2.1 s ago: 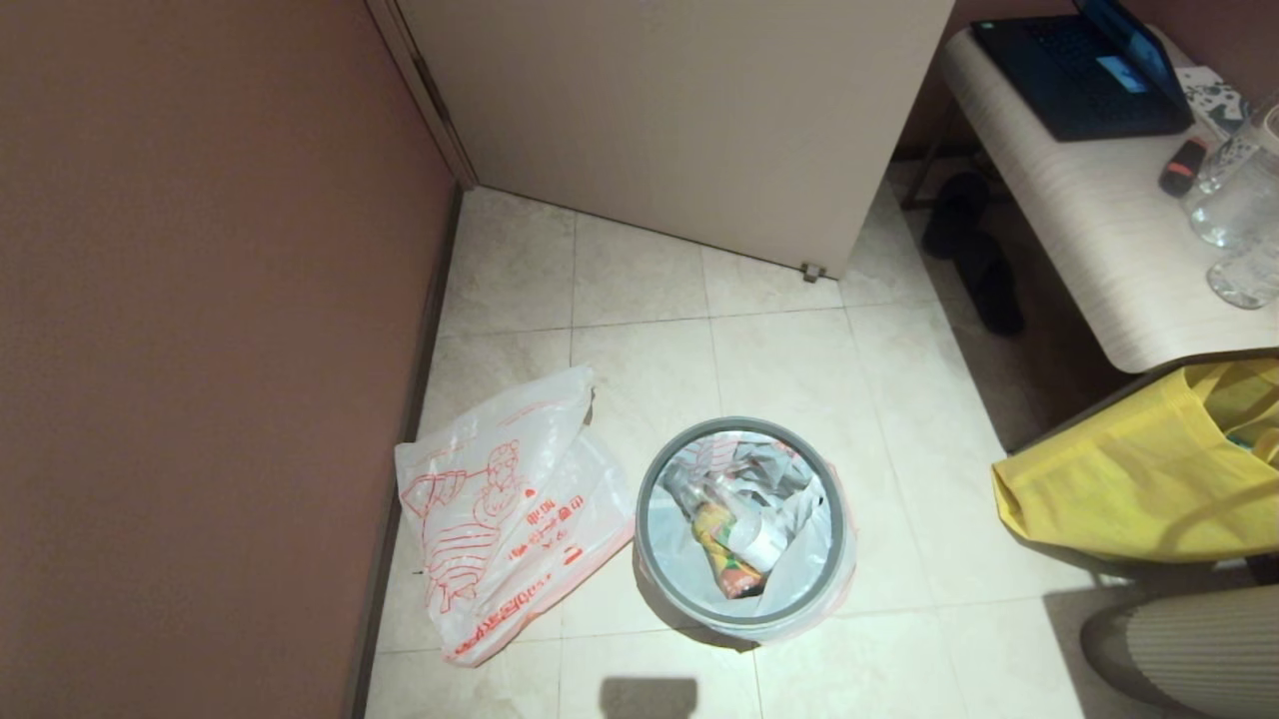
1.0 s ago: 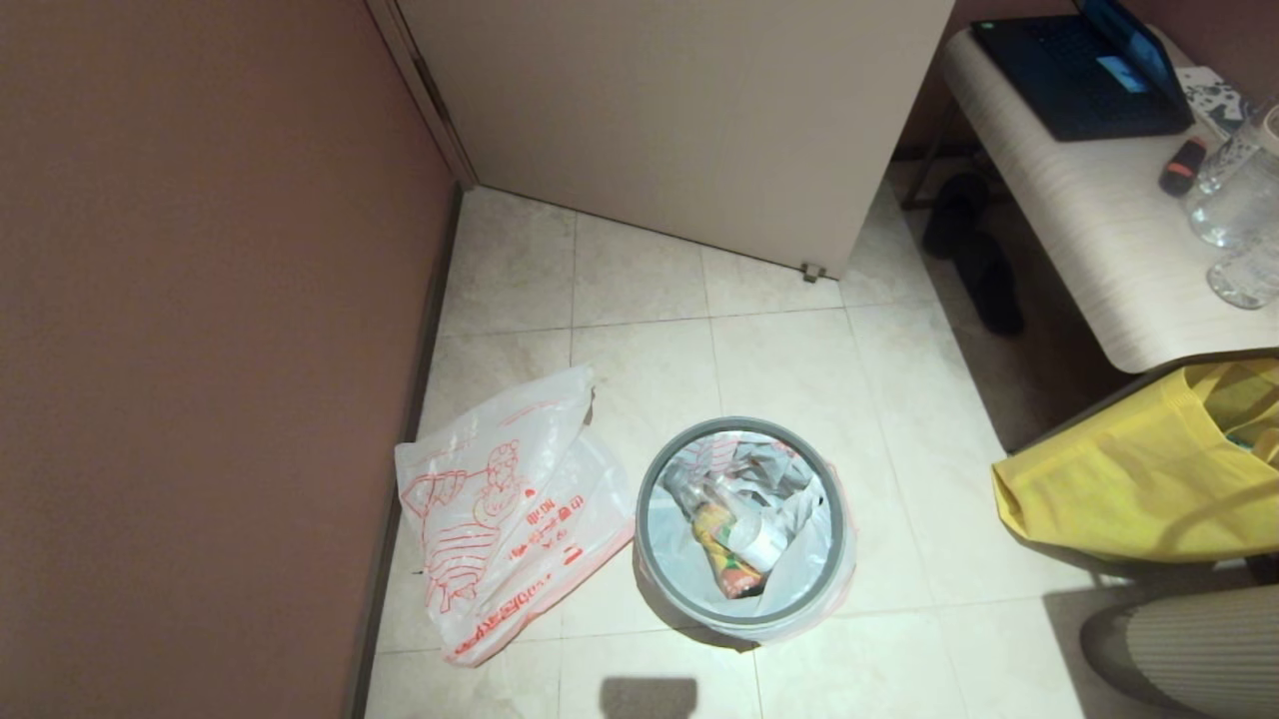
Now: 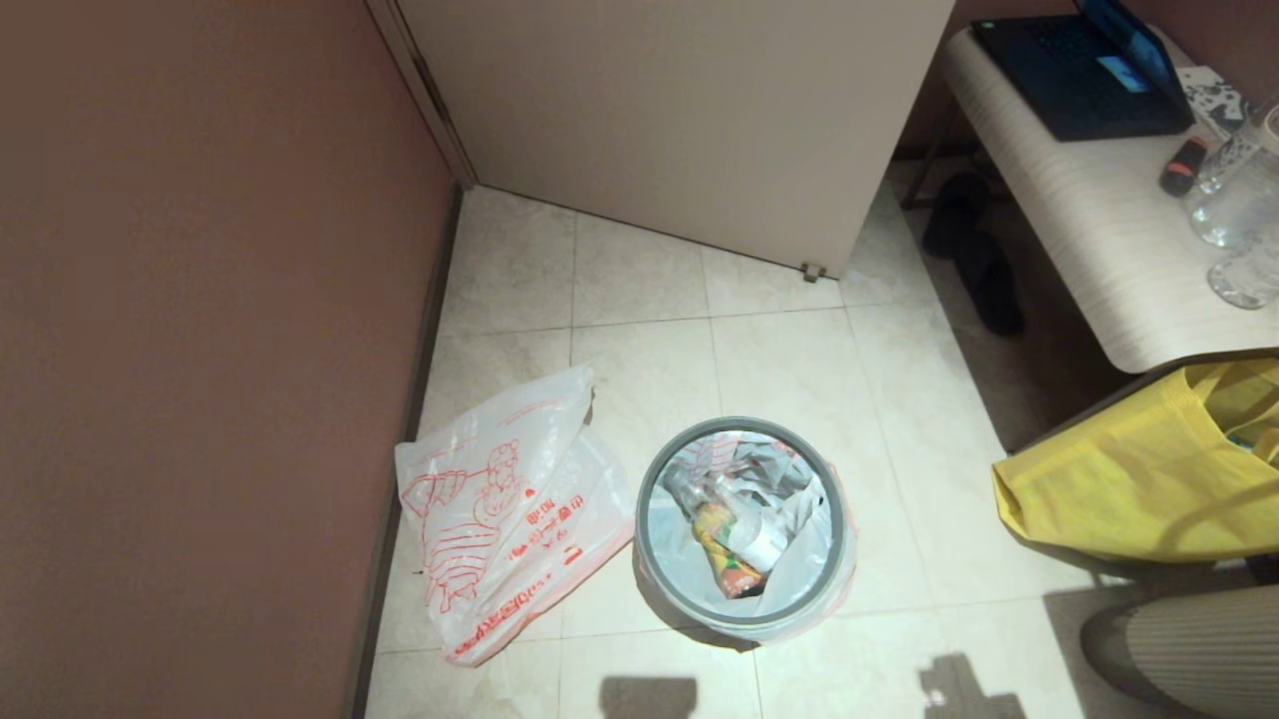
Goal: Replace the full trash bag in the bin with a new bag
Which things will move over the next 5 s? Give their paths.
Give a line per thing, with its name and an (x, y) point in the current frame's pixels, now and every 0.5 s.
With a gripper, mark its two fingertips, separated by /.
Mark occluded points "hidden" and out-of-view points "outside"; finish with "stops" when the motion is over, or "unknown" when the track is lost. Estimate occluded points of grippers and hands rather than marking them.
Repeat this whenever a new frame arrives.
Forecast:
gray plastic bin ring: (739, 521) (739, 521) (739, 521) (739, 521) (739, 521) (739, 521) (740, 522) (741, 531) (736, 523) (732, 498) (743, 482)
trash bin with full white bag: (743, 529) (743, 529) (743, 529) (743, 529) (743, 529) (743, 529) (744, 530) (745, 538) (744, 530) (776, 526) (802, 530)
robot's right gripper: outside (1216, 526)/(1219, 526) (988, 491)/(990, 490) (900, 504)/(902, 503) (834, 510)/(869, 494) (804, 506)/(863, 480) (819, 497)/(854, 483) (834, 490)/(838, 488) (835, 480)/(840, 478) (818, 454)/(822, 453) (842, 453)/(846, 452)

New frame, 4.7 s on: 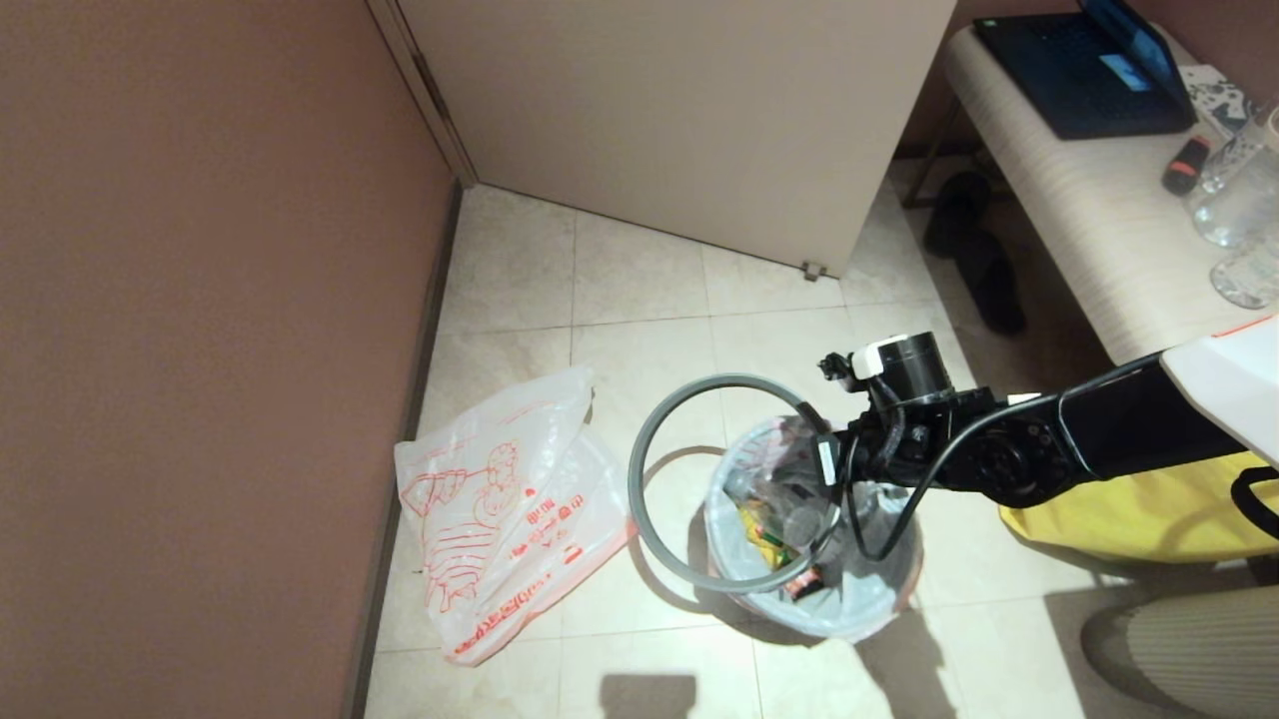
gray plastic bin ring: (735, 483) (750, 481) (877, 502) (1012, 525) (1085, 555) (1059, 584) (1000, 599) (938, 607) (906, 606) stops
robot's right gripper: (830, 448)/(835, 447) (849, 449)/(853, 448) (946, 456)/(952, 457) (1149, 512)/(1157, 513) (1248, 544)/(1256, 545) (1178, 559)/(1185, 560) (1068, 568)/(1072, 568) (988, 563)/(992, 562) (967, 578)/(1004, 570) (981, 568)/(1037, 568) (1017, 554)/(1019, 555)

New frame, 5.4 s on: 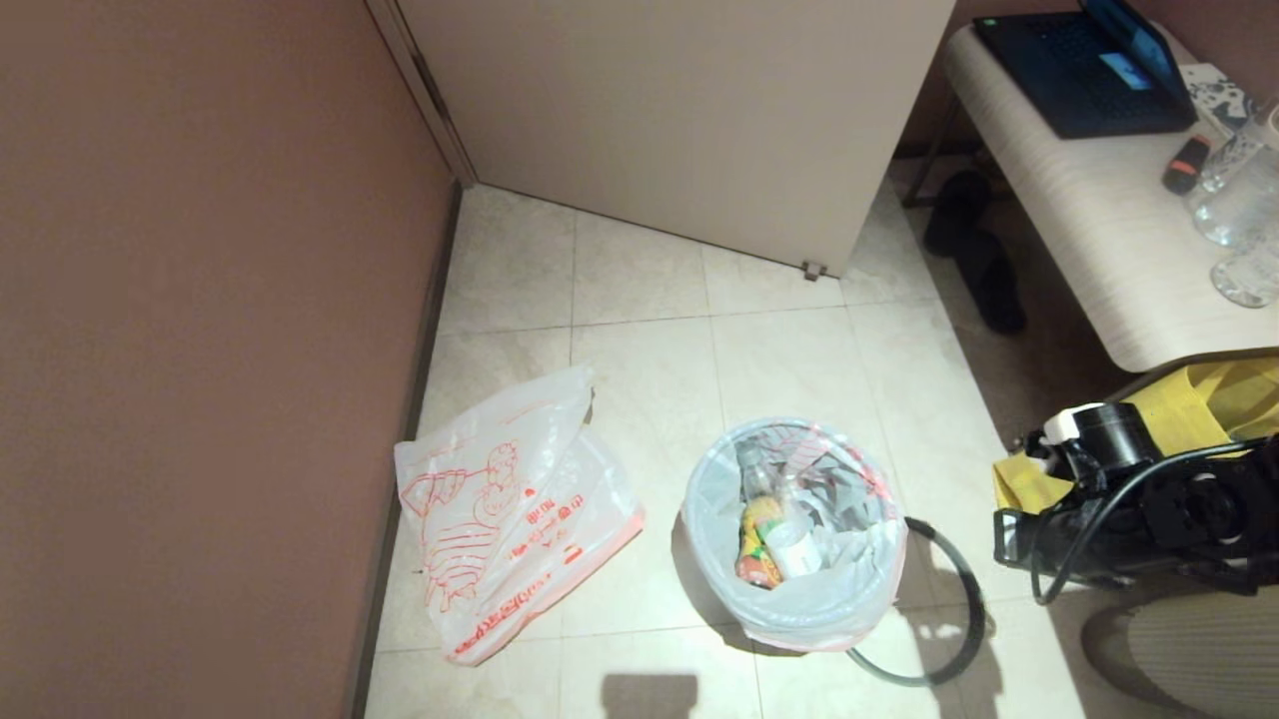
trash bin with full white bag: (793, 535) (793, 535) (793, 535) (784, 534) (781, 533) (781, 533) (784, 529) (802, 551) (806, 561) stops
robot's right gripper: (1002, 554)/(1011, 556) (930, 530)/(984, 538) (899, 526)/(965, 536) (871, 533)/(940, 540) (865, 535)/(934, 536) (875, 542)/(917, 542) (892, 560)/(894, 560) (938, 574)/(939, 574) (927, 564)/(928, 564) (918, 548)/(920, 549) (942, 549)/(943, 549)

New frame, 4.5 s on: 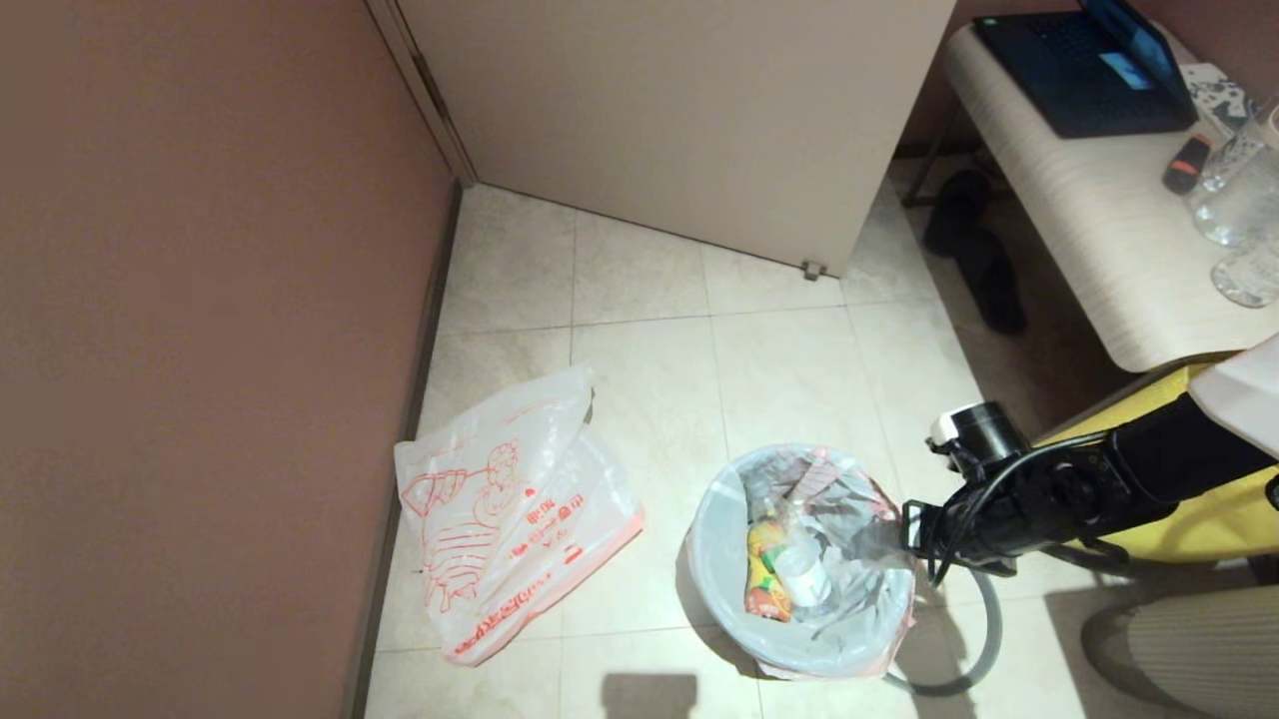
trash bin with full white bag: (801, 561) (801, 561) (801, 561) (801, 561) (787, 555) (785, 552) (781, 553) (780, 548) (777, 543) (792, 543) (796, 543)
robot's right gripper: (919, 548)/(921, 548) (945, 549)/(946, 549) (938, 559)/(965, 564) (910, 576)/(971, 587) (873, 552)/(937, 564) (882, 542)/(883, 542) (877, 546)/(879, 546) (868, 540)/(869, 541) (871, 526)/(872, 527) (891, 517)/(892, 518) (913, 521)/(914, 522)

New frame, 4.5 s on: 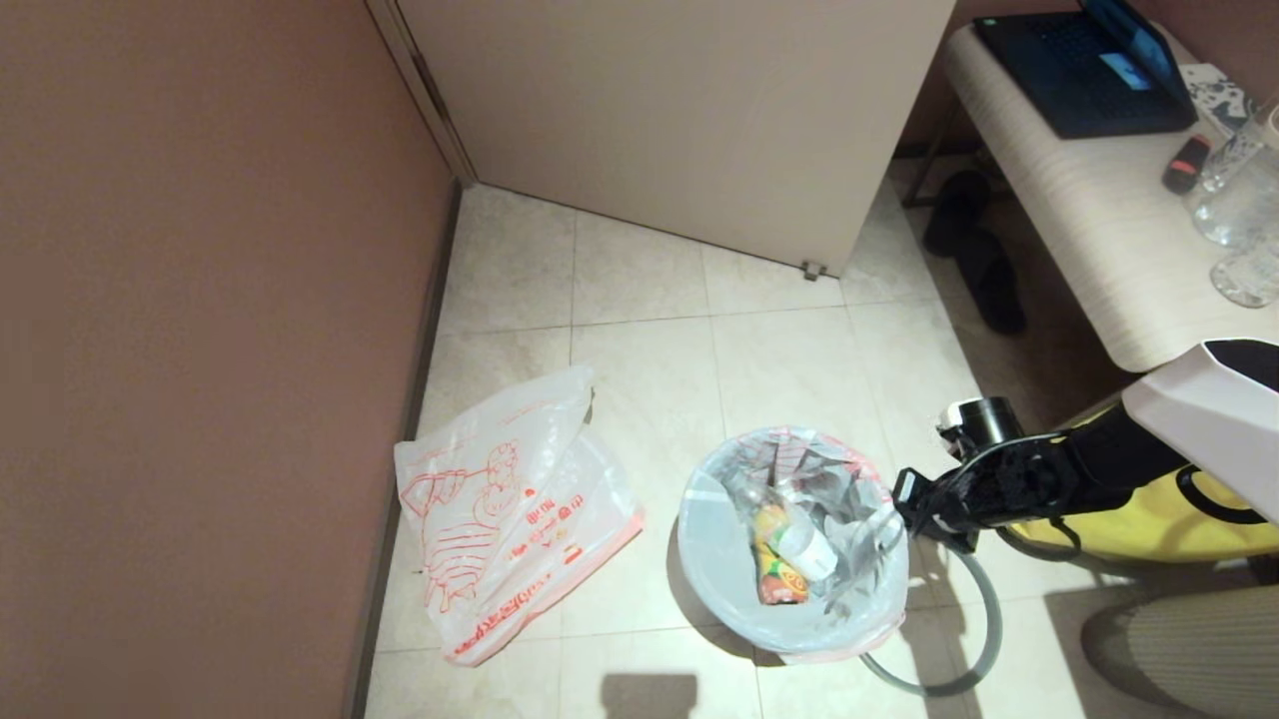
robot's right gripper: (892, 517)/(894, 518) (913, 521)/(915, 522) (936, 519)/(938, 520) (952, 512)/(953, 512) (926, 516)/(927, 517) (920, 527)/(922, 528) (872, 519)/(874, 520) (878, 519)/(879, 519) (904, 520)/(905, 521) (910, 505)/(924, 515) (884, 497)/(929, 526)

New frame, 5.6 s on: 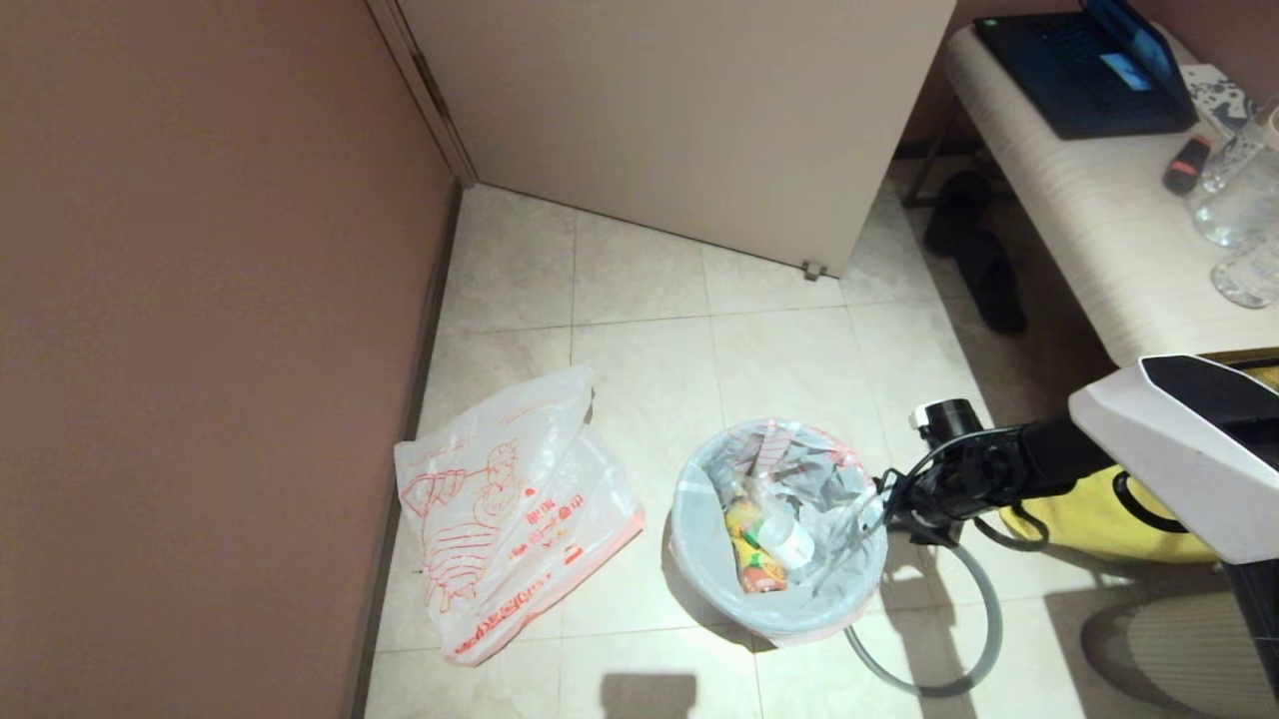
trash bin with full white bag: (777, 531) (777, 531) (770, 534) (760, 538) (757, 538) (755, 537) (751, 536) (738, 529) (721, 517) stops
robot's right gripper: (862, 500)/(919, 535) (858, 527)/(923, 558) (866, 539)/(936, 566) (889, 552)/(964, 567) (884, 550)/(961, 571) (892, 544)/(971, 585) (887, 590)/(973, 622) (837, 559)/(918, 583) (832, 470)/(901, 498) (843, 493)/(911, 537) (805, 530)/(874, 577)

